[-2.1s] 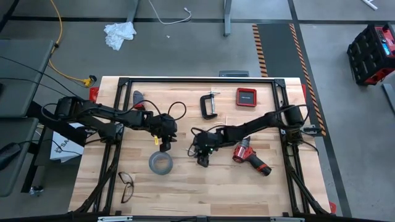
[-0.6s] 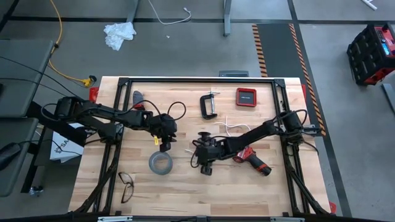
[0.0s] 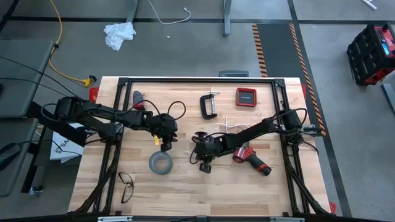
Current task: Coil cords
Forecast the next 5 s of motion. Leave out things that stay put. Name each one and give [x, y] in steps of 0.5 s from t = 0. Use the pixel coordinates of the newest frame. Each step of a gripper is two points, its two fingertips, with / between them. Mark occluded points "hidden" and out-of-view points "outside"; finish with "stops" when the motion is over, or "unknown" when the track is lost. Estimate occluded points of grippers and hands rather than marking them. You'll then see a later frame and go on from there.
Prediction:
robot's left gripper: [176, 136]/[177, 140] [184, 129]/[184, 133] [189, 125]/[188, 130] [192, 129]/[192, 133] [193, 133]/[193, 137] [196, 133]/[196, 137] [199, 133]/[199, 138] [199, 135]/[199, 139] stops
robot's right gripper: [203, 159]/[203, 159] [212, 143]/[212, 143] [211, 135]/[211, 135] [211, 137]/[211, 137] [212, 137]/[212, 137] [215, 138]/[215, 138] stops

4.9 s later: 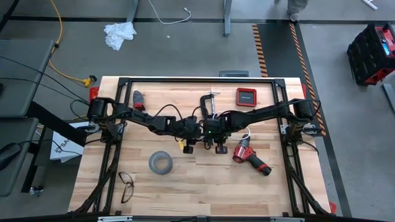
black spool: [205, 136] [205, 136] [205, 136] [205, 136] [205, 136] [205, 136] [205, 136] [201, 131] [192, 119] [183, 107] [176, 98]
white cord: [235, 130] [235, 130] [235, 130] [235, 130] [235, 130] [235, 130] [235, 130] [231, 128] [223, 123] [215, 119] [207, 113]
robot's left gripper: [202, 136]/[201, 140] [202, 134]/[201, 138] [202, 135]/[201, 140] [201, 137]/[201, 142] [201, 137]/[200, 142] [201, 139]/[201, 144] [201, 140]/[201, 143] [200, 141]/[200, 141] [195, 139]/[195, 139] [183, 120]/[183, 120] [174, 101]/[174, 101]
robot's right gripper: [215, 140]/[215, 140] [214, 140]/[214, 140] [214, 142]/[214, 142] [214, 142]/[214, 142] [214, 142]/[214, 142] [214, 142]/[214, 142] [214, 142]/[214, 142] [214, 142]/[214, 142] [211, 132]/[211, 128] [210, 118]/[211, 112] [202, 111]/[203, 105]

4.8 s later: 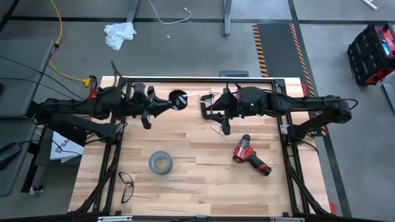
black spool: [178, 100] [174, 94] [170, 89] [175, 92] [178, 96] [186, 93] [184, 78] [189, 70] [196, 79] [193, 77] [189, 74]
white cord: [210, 116] [204, 109] [197, 103] [201, 106] [202, 109] [197, 109] [196, 110] [191, 111] [192, 114] [191, 113] [190, 111]
robot's left gripper: [174, 103]/[174, 104] [170, 97]/[170, 97] [165, 93]/[165, 93] [170, 96]/[170, 96] [173, 100]/[173, 100] [181, 96]/[180, 96] [183, 83]/[182, 83] [182, 70]/[182, 71] [191, 86]/[191, 86] [188, 83]/[188, 83] [180, 74]/[180, 74]
robot's right gripper: [204, 116]/[205, 110] [199, 108]/[200, 102] [192, 109]/[193, 103] [188, 107]/[190, 101] [188, 106]/[189, 103] [187, 111]/[187, 111] [188, 116]/[188, 116] [182, 115]/[182, 115] [182, 107]/[182, 107] [181, 103]/[181, 103] [182, 110]/[182, 110]

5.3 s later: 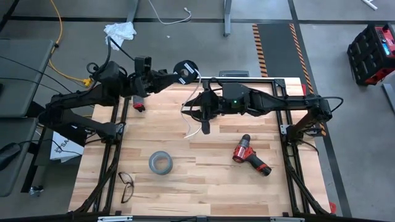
black spool: [186, 72] [176, 73] [171, 74] [173, 72] [183, 73] [189, 83] [189, 88] [186, 93] [175, 96] [171, 96] [171, 96]
white cord: [189, 111] [186, 110] [182, 108] [182, 109] [181, 111] [182, 115] [184, 117] [182, 113] [177, 109] [179, 111] [183, 116]
robot's left gripper: [180, 75]/[180, 75] [161, 75]/[161, 75] [166, 78]/[166, 78] [166, 76]/[166, 76] [180, 73]/[180, 73] [183, 86]/[183, 86] [185, 88]/[185, 88] [182, 100]/[182, 100] [170, 100]/[170, 100] [166, 102]/[166, 102] [165, 105]/[165, 105]
robot's right gripper: [182, 112]/[183, 106] [187, 105]/[188, 98] [185, 89]/[186, 82] [185, 87]/[186, 86] [178, 95]/[178, 95] [178, 91]/[178, 91] [179, 87]/[179, 87] [181, 78]/[181, 78] [182, 74]/[182, 74] [181, 79]/[181, 79] [186, 86]/[186, 86]

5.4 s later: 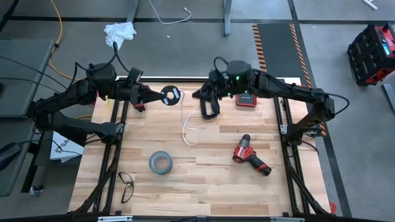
black spool: [170, 96] [170, 92] [170, 89] [171, 86] [178, 75] [188, 75] [188, 76] [183, 87] [177, 98] [173, 105] [172, 95]
white cord: [187, 120] [186, 119] [185, 117] [185, 115] [181, 104] [179, 102] [178, 103] [177, 109] [176, 115] stops
robot's left gripper: [165, 96]/[165, 96] [165, 92]/[165, 92] [165, 90]/[165, 90] [165, 89]/[165, 89] [174, 74]/[173, 74] [183, 77]/[183, 77] [183, 78]/[183, 78] [184, 88]/[184, 88] [178, 105]/[178, 105] [164, 104]/[164, 104] [157, 89]/[157, 89]
robot's right gripper: [193, 97]/[193, 95] [183, 106]/[184, 101] [180, 103]/[182, 98] [180, 103]/[180, 102] [173, 100]/[173, 100] [171, 93]/[171, 93] [170, 96]/[170, 96] [170, 97]/[170, 97] [171, 93]/[171, 93] [172, 89]/[172, 89] [173, 90]/[173, 90]

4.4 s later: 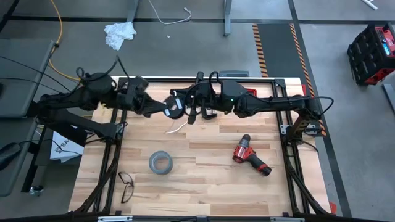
black spool: [173, 107] [172, 97] [171, 87] [170, 78] [168, 71] [165, 64] [169, 65] [184, 74] [186, 74] [184, 76] [184, 88]
robot's left gripper: [168, 107]/[168, 107] [158, 92]/[158, 92] [157, 78]/[157, 78] [165, 76]/[165, 76] [162, 67]/[162, 67] [160, 64]/[160, 64] [163, 64]/[163, 64] [178, 73]/[178, 73] [183, 75]/[183, 75] [180, 77]/[180, 76] [178, 87]/[178, 87]
robot's right gripper: [171, 91]/[171, 91] [173, 89]/[173, 89] [173, 90]/[173, 90] [172, 91]/[173, 90] [172, 94]/[173, 90] [173, 93]/[174, 90] [172, 93]/[172, 93] [172, 90]/[172, 90] [171, 86]/[171, 86] [172, 81]/[172, 81] [173, 78]/[173, 78]

